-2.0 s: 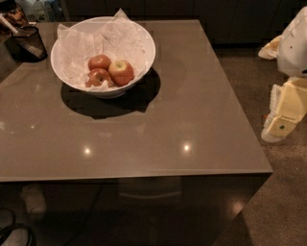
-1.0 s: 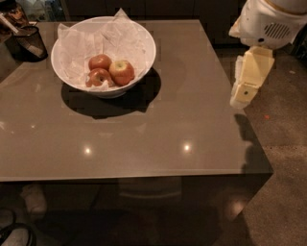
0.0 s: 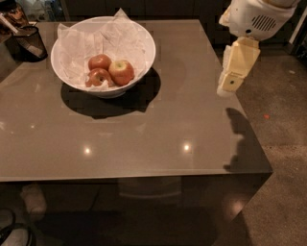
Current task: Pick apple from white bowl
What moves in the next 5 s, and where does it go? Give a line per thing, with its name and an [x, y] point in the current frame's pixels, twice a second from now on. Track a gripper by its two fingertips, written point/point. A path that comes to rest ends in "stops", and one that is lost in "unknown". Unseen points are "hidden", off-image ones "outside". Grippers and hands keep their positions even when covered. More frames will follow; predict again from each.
robot gripper: [224, 93]/[222, 22] [212, 84]/[209, 19] [201, 75]/[199, 23] [195, 71]/[191, 23] [195, 73]/[190, 16] [195, 74]/[188, 12] [190, 72]/[180, 12] [177, 70]/[165, 16] [166, 69]/[153, 19] [156, 66]/[146, 28] [149, 63]/[140, 32]

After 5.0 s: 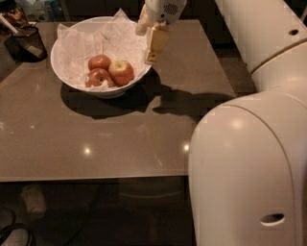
robot gripper: [149, 63]/[140, 32] [142, 61]/[132, 31] [136, 61]/[125, 30] [132, 63]/[122, 34] [130, 66]/[121, 37] [131, 68]/[122, 41] [131, 71]/[123, 44] [132, 72]/[125, 46] [130, 74]/[124, 49] [128, 75]/[121, 50] [126, 76]/[119, 51]

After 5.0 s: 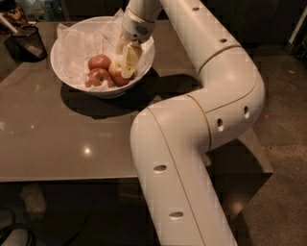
red-yellow apple: [121, 73] [121, 73] [121, 73] [121, 73] [121, 73] [121, 73] [121, 73] [121, 73] [121, 73] [120, 70] [119, 67]
robot gripper: [126, 76]/[119, 51] [125, 77]/[118, 53] [125, 79]/[118, 55] [124, 80]/[118, 56] [123, 81]/[118, 58] [125, 82]/[118, 59] [126, 83]/[120, 60] [125, 82]/[120, 62] [125, 81]/[120, 63] [124, 79]/[120, 61] [123, 76]/[118, 57]

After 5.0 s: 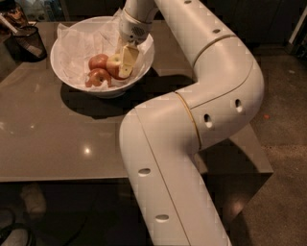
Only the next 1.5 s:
red-yellow apple: [119, 67] [117, 62] [116, 57] [115, 54]
robot gripper: [123, 76]/[118, 57] [122, 72]/[117, 51] [121, 67]/[115, 46] [120, 64]/[114, 42]

